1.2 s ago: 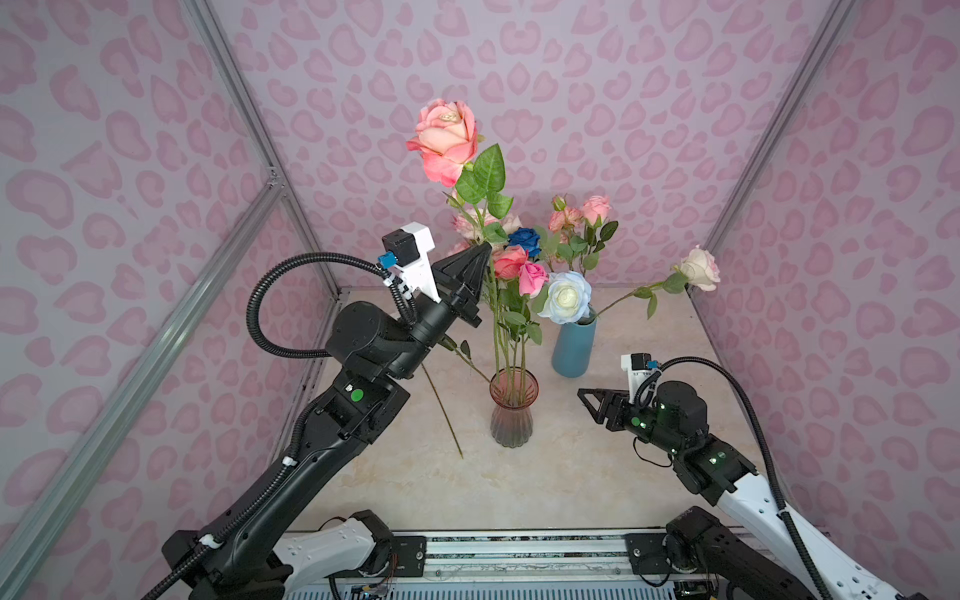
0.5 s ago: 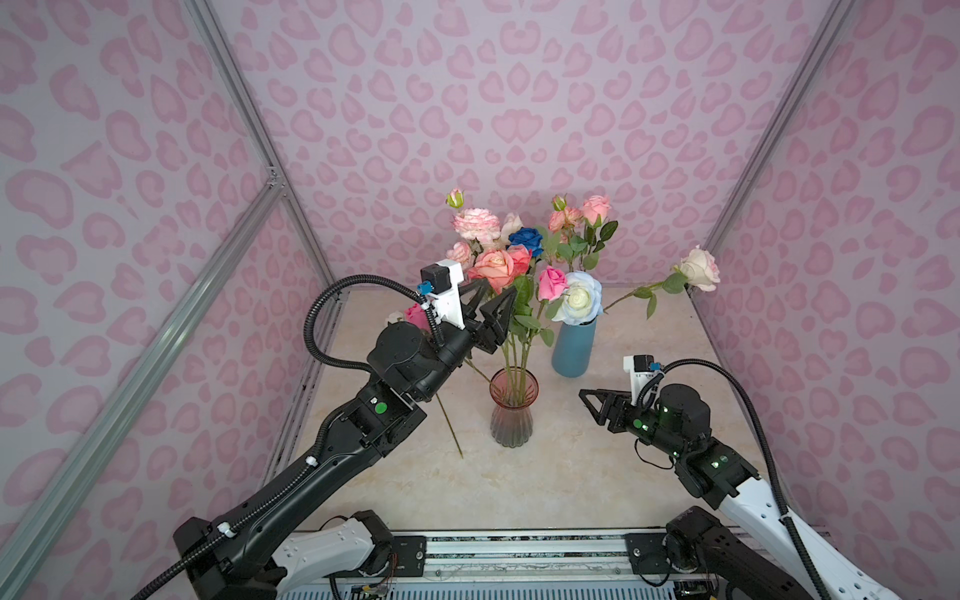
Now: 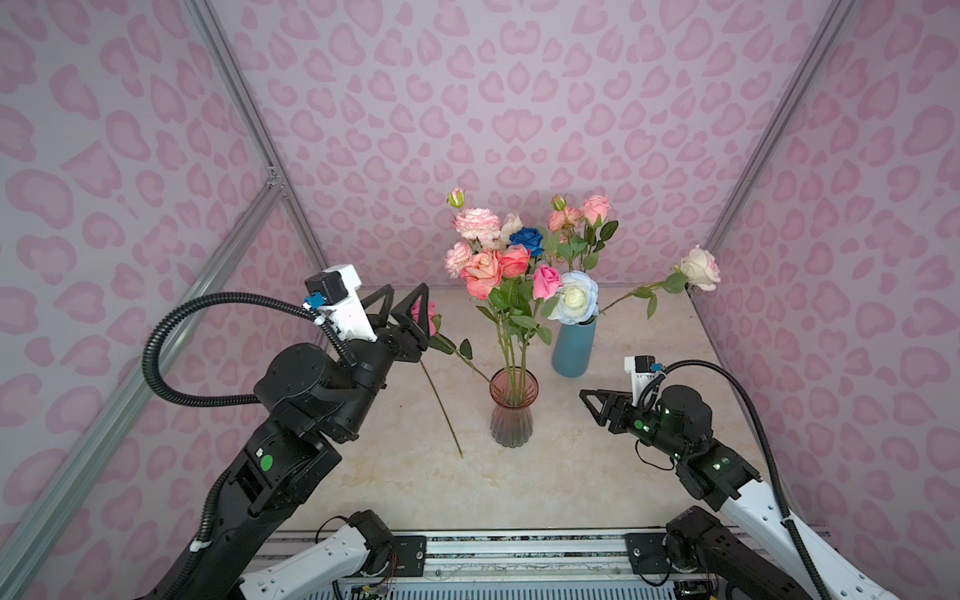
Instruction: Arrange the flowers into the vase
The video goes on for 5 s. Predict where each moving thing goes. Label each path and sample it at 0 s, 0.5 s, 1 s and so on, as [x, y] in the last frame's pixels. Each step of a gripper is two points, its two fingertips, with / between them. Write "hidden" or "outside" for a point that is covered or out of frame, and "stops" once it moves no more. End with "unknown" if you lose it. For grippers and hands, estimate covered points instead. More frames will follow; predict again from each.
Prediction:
white rose: [423, 369] [423, 369] [423, 369] [423, 370] [414, 365] [395, 323] [405, 267] [447, 250] [482, 238] [507, 300] [510, 319]
robot's left gripper: [398, 286]/[430, 286] [365, 368]/[387, 354] [408, 349]/[419, 342] [417, 357]/[422, 355] [416, 360]/[417, 359] [386, 322]/[388, 321] [421, 294]/[422, 295] [503, 304]/[504, 305] [502, 265]/[504, 266] [493, 282]/[521, 294] [445, 274]/[485, 289]

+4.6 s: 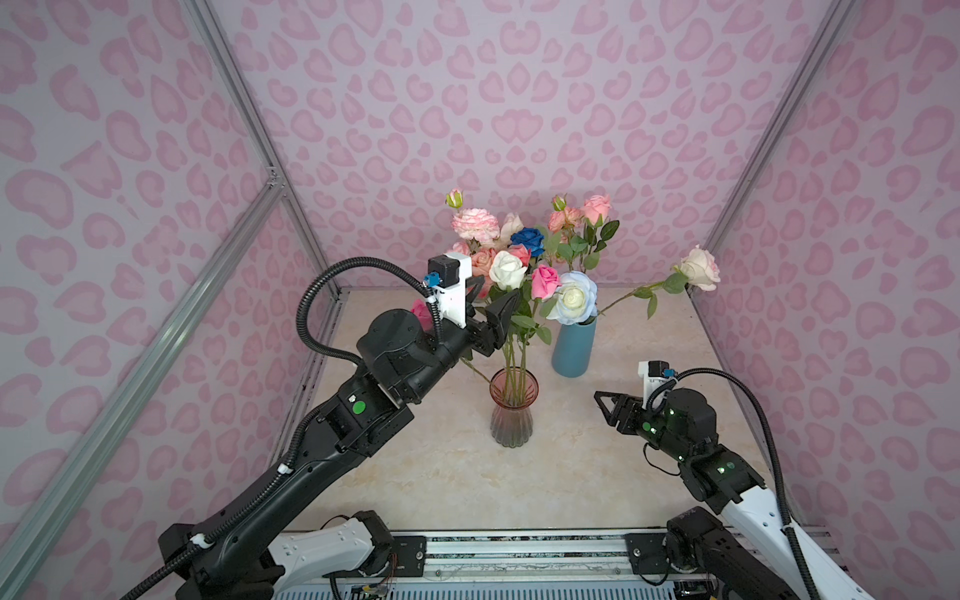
robot's left gripper: [486, 278]/[517, 291] [422, 280]/[475, 298] [379, 380]/[423, 380] [376, 395]/[419, 384] [392, 387]/[435, 391] [363, 389]/[402, 384] [365, 369]/[401, 364] stops
robot's right gripper: [596, 394]/[612, 397] [597, 389]/[614, 392] [614, 372]/[642, 380] [638, 357]/[674, 373] [616, 386]/[655, 389] [614, 399]/[653, 391] [609, 397]/[648, 387] [602, 392]/[638, 376] [617, 372]/[657, 365] [640, 360]/[679, 366] [637, 362]/[676, 368]

